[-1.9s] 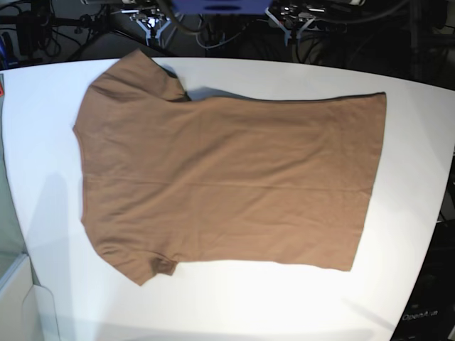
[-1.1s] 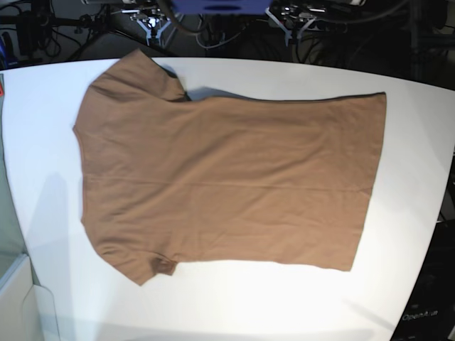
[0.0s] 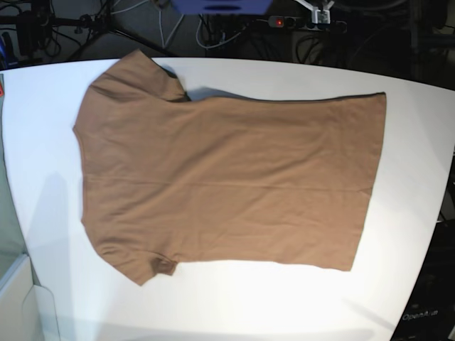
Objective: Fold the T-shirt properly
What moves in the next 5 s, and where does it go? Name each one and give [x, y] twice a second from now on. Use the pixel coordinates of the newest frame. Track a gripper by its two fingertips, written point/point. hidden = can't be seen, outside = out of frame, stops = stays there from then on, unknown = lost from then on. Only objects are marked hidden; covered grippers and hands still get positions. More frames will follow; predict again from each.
robot's left gripper: [302, 21]/[301, 21] outside outside [321, 10]/[320, 10] [348, 45]/[347, 45] [350, 50]/[350, 50] [347, 61]/[346, 61] [353, 63]/[352, 63] [357, 64]/[356, 64] stops
robot's right gripper: [150, 3]/[149, 3] outside [121, 4]/[120, 4] [114, 14]/[113, 14] [108, 39]/[96, 41] [134, 41]/[114, 45] [136, 52]/[111, 57] [142, 48]/[118, 53] [144, 54]/[120, 59] [144, 57]/[121, 62] [141, 62]/[123, 66]

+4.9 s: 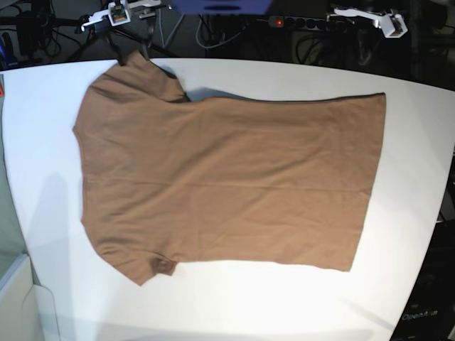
robot's left gripper: [357, 65]/[356, 65] [357, 65]/[356, 65] [363, 76]/[362, 76] [362, 84]/[361, 84] [402, 88]/[389, 91] [379, 98]/[366, 102] [398, 93]/[387, 99] [390, 101]/[379, 107] [370, 100]/[358, 104] [364, 101]/[363, 102] [372, 115]/[371, 115]
robot's right gripper: [144, 62]/[120, 66] [131, 64]/[129, 64] [125, 66]/[123, 66] [109, 80]/[107, 81] [117, 79]/[115, 80] [117, 78]/[115, 79] [110, 80]/[108, 80] [110, 81]/[108, 81] [110, 80]/[108, 81] [110, 82]/[108, 82] [98, 101]/[95, 102]

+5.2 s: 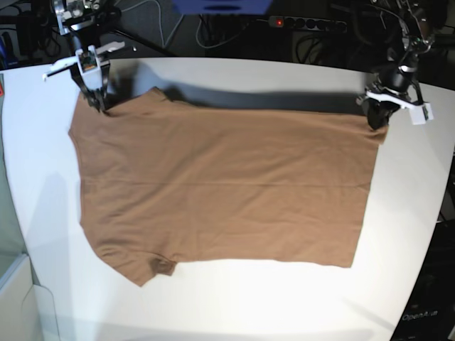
brown T-shirt: [218, 183] [218, 195] [220, 200] [220, 203] stops
robot's left gripper: [373, 129]/[372, 129] [373, 166]/[372, 166] [376, 185]/[375, 186] [377, 200]/[376, 200] [376, 198]/[375, 199] [380, 211]/[379, 212] [374, 212]/[373, 213] [381, 208]/[367, 218] [380, 204]/[366, 214] [380, 205]/[366, 215] [366, 185]/[365, 185]
robot's right gripper: [98, 112]/[96, 113] [93, 151]/[90, 152] [101, 191]/[98, 192] [114, 205]/[112, 206] [117, 207]/[115, 207] [117, 206]/[115, 207] [117, 206]/[115, 207] [126, 207]/[104, 215] [115, 202]/[93, 209] [107, 182]/[105, 183] [108, 172]/[107, 172]

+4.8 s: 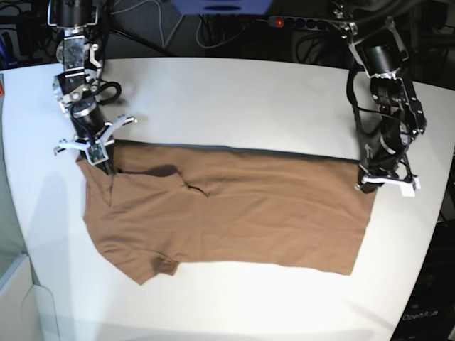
brown T-shirt: [220, 206] [219, 203] [221, 183] [226, 157] [227, 145] [230, 141] stops
robot's left gripper: [365, 194]/[365, 195] [366, 177]/[365, 177] [375, 152]/[374, 152] [379, 110]/[378, 110] [380, 100]/[379, 100] [384, 111]/[383, 111] [407, 141]/[405, 142] [410, 143]/[408, 143] [409, 129]/[408, 129] stops
robot's right gripper: [107, 176]/[106, 177] [106, 163]/[104, 163] [105, 136]/[103, 136] [106, 112]/[105, 113] [101, 102]/[100, 102] [84, 125]/[83, 125] [99, 172]/[98, 173] [125, 222]/[124, 222] [150, 245]/[143, 249] [153, 243]/[137, 253] [152, 236]/[136, 244]

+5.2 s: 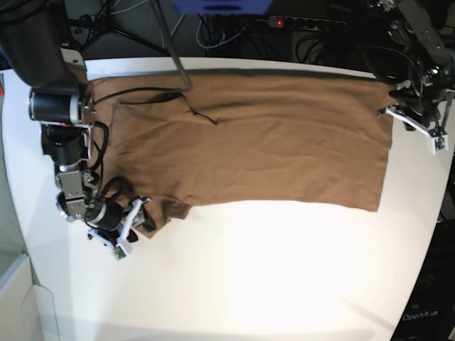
brown T-shirt: [230, 141] [230, 141] [230, 141] [230, 141] [230, 141] [230, 141] [230, 141] [229, 141] [229, 138] [228, 133] [229, 126]
robot's left gripper: [411, 127]/[409, 128] [410, 124]/[409, 125] [431, 155]/[427, 156] [420, 201]/[402, 209] [398, 203]/[381, 212] [394, 203]/[378, 212] [378, 208]/[368, 212] [372, 211]/[371, 211] [369, 208]/[367, 208] [381, 184]/[379, 185] [384, 173]/[383, 174]
robot's right gripper: [153, 234]/[138, 242] [150, 230]/[144, 233] [147, 231]/[146, 232] [148, 231]/[146, 232] [147, 231]/[145, 232] [146, 232]/[144, 232] [147, 231]/[145, 232] [144, 233]/[142, 234] [133, 222]/[132, 224] [114, 200]/[112, 202] [89, 176]/[87, 177]

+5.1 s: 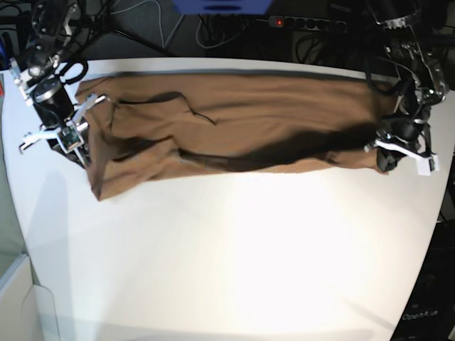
robot's right gripper: [86, 171]/[83, 172] [77, 164]/[74, 165] [98, 156]/[87, 159] [111, 152]/[97, 156] [111, 147]/[98, 150] [123, 148]/[110, 152] [118, 153]/[105, 156] [115, 155]/[113, 155] [110, 160]/[108, 160] [104, 140]/[102, 141] [94, 120]/[92, 121]

